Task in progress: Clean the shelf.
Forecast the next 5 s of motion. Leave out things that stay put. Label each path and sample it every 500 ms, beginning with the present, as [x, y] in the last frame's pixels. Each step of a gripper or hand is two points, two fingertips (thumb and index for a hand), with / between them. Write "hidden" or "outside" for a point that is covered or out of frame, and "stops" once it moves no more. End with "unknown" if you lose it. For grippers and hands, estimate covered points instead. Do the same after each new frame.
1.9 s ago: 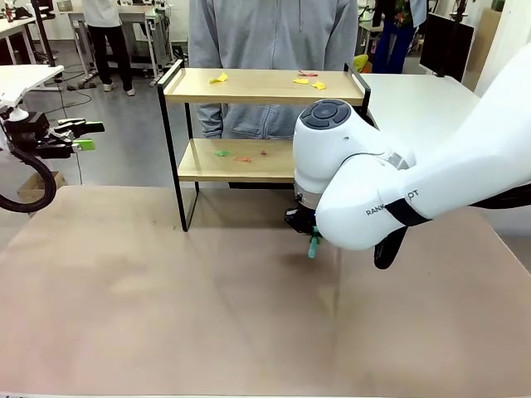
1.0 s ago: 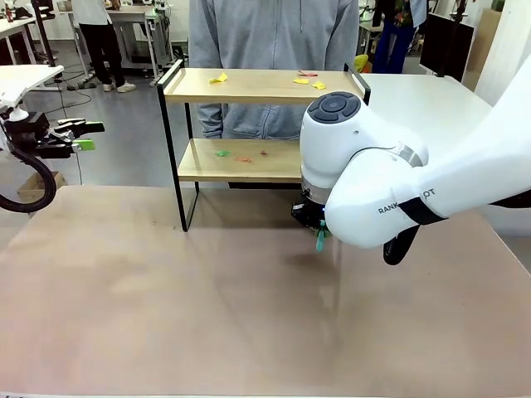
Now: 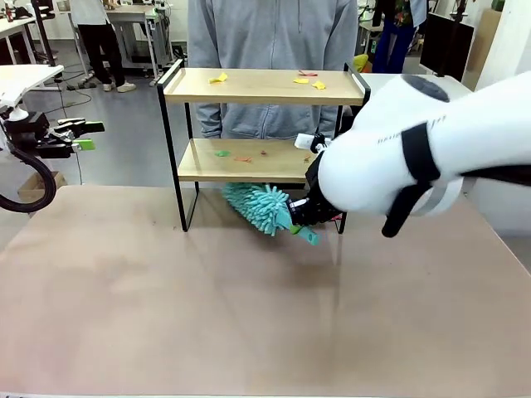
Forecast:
turquoise microfiber duster: [267, 211] [280, 212] [282, 215] [310, 204] [365, 202] [389, 203] [403, 205] [415, 207] stops
hand on the left: outside outside outside outside outside outside outside outside [258, 113]/[252, 122] [275, 47]/[268, 59] [274, 61]/[267, 71]
robot's right gripper: [300, 229]/[295, 229] [334, 224]/[331, 225] [339, 225]/[336, 226] [365, 210]/[362, 212] [445, 190]/[445, 192] [503, 178]/[505, 180] [510, 181]/[512, 184] stops

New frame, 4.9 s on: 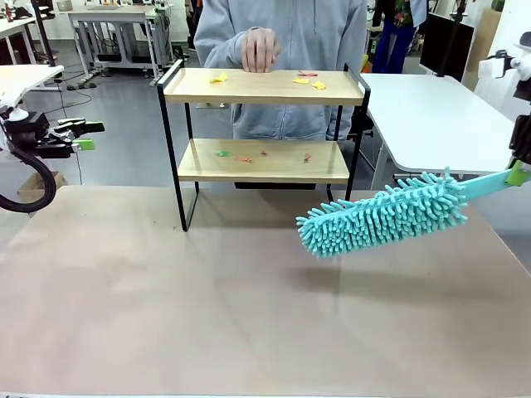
turquoise microfiber duster: [415, 207] [415, 207] [401, 197] [366, 164] [323, 122] [280, 79] [245, 46] [231, 20] [217, 10] [207, 19] [198, 30]
robot's right gripper: [509, 181]/[512, 183] [509, 181]/[512, 183] [506, 179]/[508, 181] [461, 140]/[463, 143] [378, 85]/[375, 86] [368, 86]/[366, 87] [326, 59]/[321, 60] [271, 13]/[263, 13] [246, 25]/[237, 24] [243, 22]/[234, 22] [219, 46]/[211, 46]

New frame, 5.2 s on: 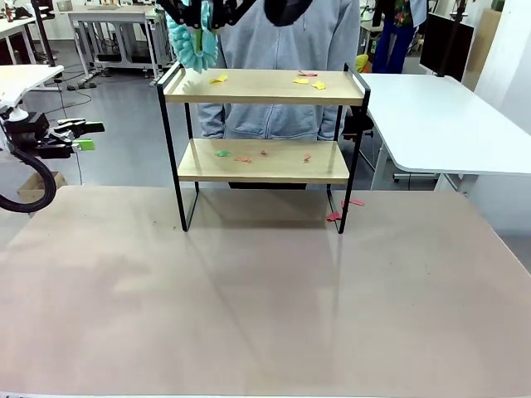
turquoise microfiber duster: [194, 35] [191, 47] [191, 64] [196, 71] [228, 72] [259, 73] [295, 73] [348, 75] [355, 75] [308, 79] [249, 84]
folded yellow paper scrap: [218, 79] [218, 79] [218, 79] [218, 79] hidden hidden hidden [377, 159] hidden hidden hidden
yellow paper scrap: [301, 81] [301, 81] [301, 81] [302, 81] [303, 81] [305, 81] [314, 97] [348, 174] [335, 222] [330, 231] [330, 231]
yellow paper scrap: [319, 85] [319, 85] [319, 85] [319, 85] [319, 85] [319, 85] [330, 104] [385, 197] [399, 247] [400, 255] [400, 255]
red paper strip: [308, 74] [308, 74] [308, 74] [308, 74] hidden hidden hidden [353, 145] [332, 185] [327, 195] [327, 195]
robot's right gripper: [212, 46]/[203, 46] [200, 50]/[192, 50] [199, 73]/[192, 73] [197, 79]/[190, 78] [200, 79]/[193, 79] [248, 83]/[241, 82] [314, 99]/[306, 98] [377, 103]/[369, 102] [377, 100]/[369, 99] [372, 49]/[364, 47] [317, 64]/[310, 63]

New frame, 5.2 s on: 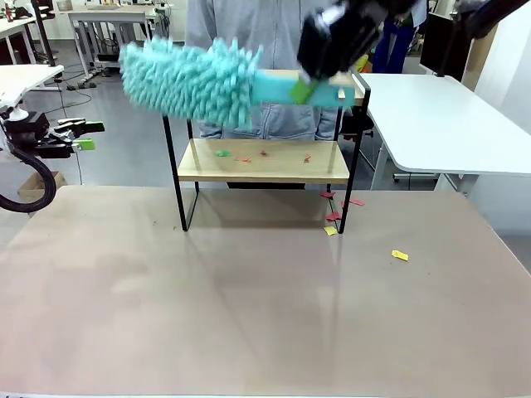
turquoise microfiber duster: [226, 86] [289, 162] [352, 239] [383, 290] [382, 292] [382, 292] [382, 292] [382, 292] [382, 292] [376, 278] [321, 209]
hand on the right: outside outside outside outside outside [300, 143]/[305, 152] [286, 142]/[290, 149] [274, 141]/[278, 148] [274, 141]/[278, 148] [274, 141]/[278, 148] [292, 131]/[296, 139]
robot's right gripper: [303, 95]/[297, 95] [369, 206]/[368, 210] [475, 266]/[476, 272] [488, 262]/[489, 267] [485, 264]/[487, 269] [485, 264]/[487, 269] [485, 264]/[487, 269] [485, 264]/[487, 269] [485, 264]/[487, 269] [481, 259]/[482, 264] [398, 207]/[396, 211]

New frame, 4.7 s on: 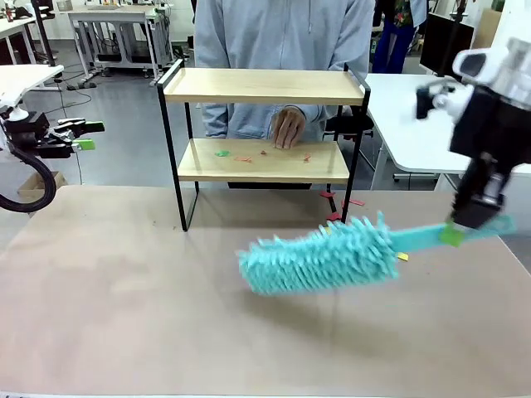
turquoise microfiber duster: [363, 251] [292, 182] [284, 177] [263, 161] [245, 137] [247, 131] [245, 132] [237, 129] [227, 131] [218, 139] [209, 148]
hand on the right: [273, 140]/[277, 148] [304, 125]/[309, 133] outside outside outside outside outside outside outside outside outside
robot's right gripper: [458, 241]/[458, 246] [365, 190]/[361, 193] [348, 185]/[344, 188] [318, 173]/[313, 176] [284, 157]/[278, 158] [275, 146]/[269, 147] [276, 149]/[270, 150] [257, 145]/[251, 146] [221, 147]/[215, 147] [204, 145]/[198, 145] [209, 164]/[203, 164]

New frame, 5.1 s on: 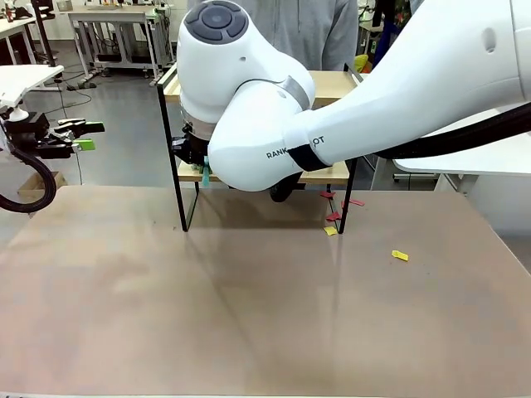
turquoise microfiber duster: [207, 149] [207, 149] [227, 148] [278, 155] [331, 160] [335, 158] [330, 158] [294, 152] [336, 204] [377, 256] [402, 288]
robot's right gripper: [210, 167]/[204, 167] [210, 169]/[204, 168] [227, 167]/[221, 166] [276, 176]/[270, 175] [334, 184]/[328, 183] [341, 182]/[334, 181] [334, 179]/[327, 178] [313, 174]/[306, 173] [315, 203]/[309, 203] [417, 255]/[414, 257] outside

